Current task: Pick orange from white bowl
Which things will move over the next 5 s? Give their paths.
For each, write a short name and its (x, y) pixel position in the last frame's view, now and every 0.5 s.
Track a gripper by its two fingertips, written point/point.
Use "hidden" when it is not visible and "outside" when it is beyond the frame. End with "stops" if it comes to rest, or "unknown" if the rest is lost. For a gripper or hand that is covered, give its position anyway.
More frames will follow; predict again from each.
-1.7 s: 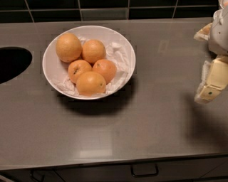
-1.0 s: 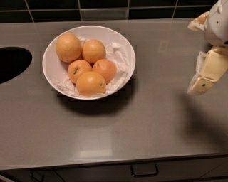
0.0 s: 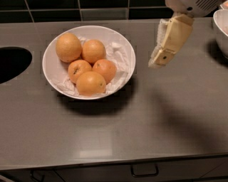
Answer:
robot gripper: (151, 66)/(149, 0) (140, 62)/(137, 0) (129, 60)/(126, 0) (116, 57)/(114, 0) (100, 51)/(101, 0) (86, 54)/(90, 2) (79, 55)/(83, 5) (73, 59)/(80, 12) (62, 67)/(79, 26) (60, 67)/(77, 28) (58, 67)/(76, 28)

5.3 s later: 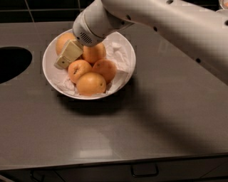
robot gripper: (57, 66)/(76, 28) (55, 66)/(73, 29) (53, 65)/(71, 29) (52, 66)/(69, 30) (52, 66)/(68, 31) (55, 64)/(69, 34) (57, 62)/(69, 37) (58, 64)/(71, 36) (58, 64)/(70, 36) (57, 64)/(69, 37) (58, 62)/(69, 38)

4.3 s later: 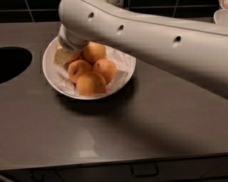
robot gripper: (57, 64)/(69, 37) (58, 63)/(69, 38) (59, 62)/(69, 39) (59, 61)/(69, 40) (59, 61)/(69, 40) (59, 58)/(70, 37) (66, 37)/(69, 30) (66, 32)/(69, 27) (67, 31)/(69, 26) (63, 39)/(73, 20) (57, 54)/(81, 12)

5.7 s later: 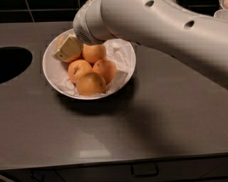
robot gripper: (55, 58)/(81, 13) (56, 60)/(78, 18) (57, 62)/(74, 26) (60, 62)/(73, 32) (62, 64)/(73, 33) (60, 63)/(71, 34) (59, 63)/(70, 36) (58, 63)/(69, 37) (58, 63)/(68, 38) (59, 62)/(69, 39) (60, 62)/(69, 40)

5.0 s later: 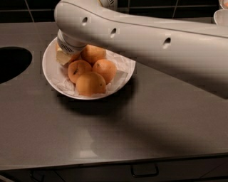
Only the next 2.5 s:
large orange: (68, 48) (68, 48) (68, 47) (67, 44) (65, 39) (63, 34)
robot gripper: (60, 62)/(69, 40) (59, 61)/(70, 39) (59, 60)/(71, 36) (58, 59)/(72, 30) (55, 54)/(71, 22) (53, 50)/(70, 16)

